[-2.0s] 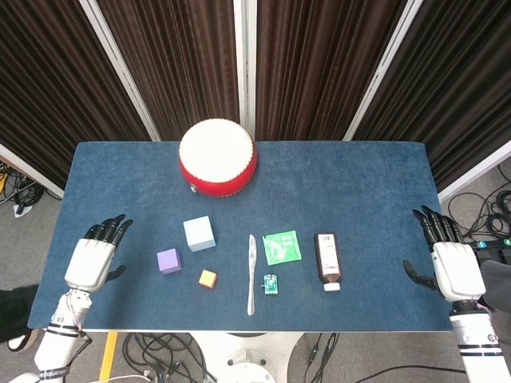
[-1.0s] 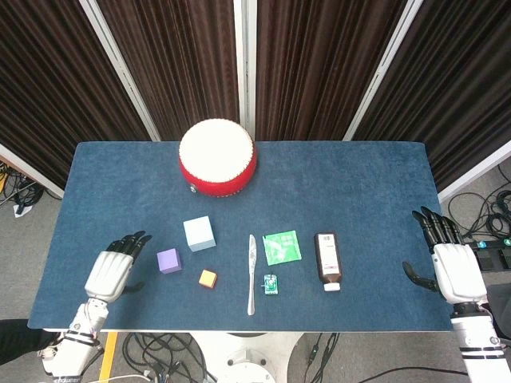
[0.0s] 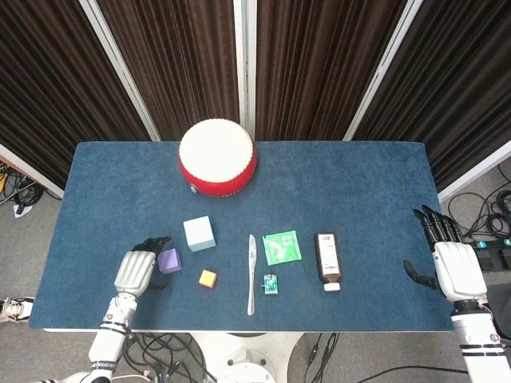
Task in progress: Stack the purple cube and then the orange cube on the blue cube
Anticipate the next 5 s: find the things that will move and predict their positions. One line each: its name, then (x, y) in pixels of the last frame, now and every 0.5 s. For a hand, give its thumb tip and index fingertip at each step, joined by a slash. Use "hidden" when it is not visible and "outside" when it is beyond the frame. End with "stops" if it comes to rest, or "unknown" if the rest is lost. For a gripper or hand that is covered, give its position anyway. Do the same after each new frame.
purple cube: (169, 261) (169, 261) (168, 259) (164, 246) (170, 233) (185, 226) (194, 224) stops
left hand: (168, 282)/(171, 238) (167, 278)/(168, 240) (169, 272)/(169, 240) (164, 257)/(166, 226) (170, 244)/(175, 213) (185, 237)/(191, 206) (194, 236)/(200, 206) (196, 235)/(202, 206) (196, 236)/(201, 207) (196, 237)/(201, 207) (195, 238)/(202, 201)

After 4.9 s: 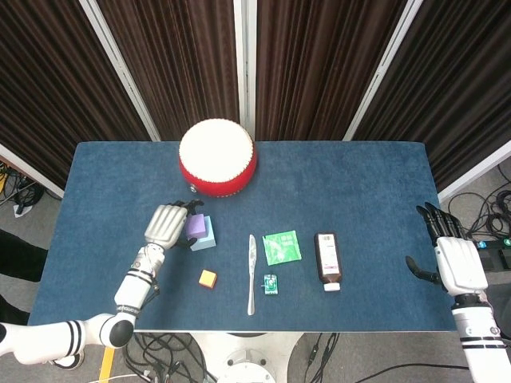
orange cube: (208, 279) (208, 279) (208, 279) (208, 279) (208, 279) (208, 279) (208, 279) (208, 279) (208, 280) (207, 278) (196, 274)
left hand: (196, 239)/(204, 203) (190, 235)/(196, 190) (163, 250)/(168, 215) (174, 286)/(186, 258) (187, 295)/(202, 272) (197, 289)/(212, 270) (202, 288)/(215, 270) (203, 288)/(216, 271) (205, 288)/(217, 272) (204, 287)/(216, 271) (191, 284)/(204, 266)

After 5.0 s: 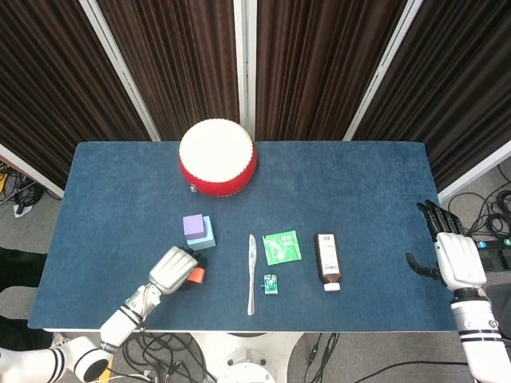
orange cube: (196, 274) (154, 251) (153, 225) (182, 219) (189, 219) (191, 220) stops
left hand: (191, 284)/(204, 266) (155, 260)/(161, 242) (154, 234)/(160, 215) (183, 228)/(188, 209) (190, 228)/(195, 209) (193, 228)/(197, 209) (191, 230)/(194, 211) (193, 231)/(196, 211) (193, 231)/(196, 212) (191, 235)/(202, 203) (156, 232)/(168, 194)

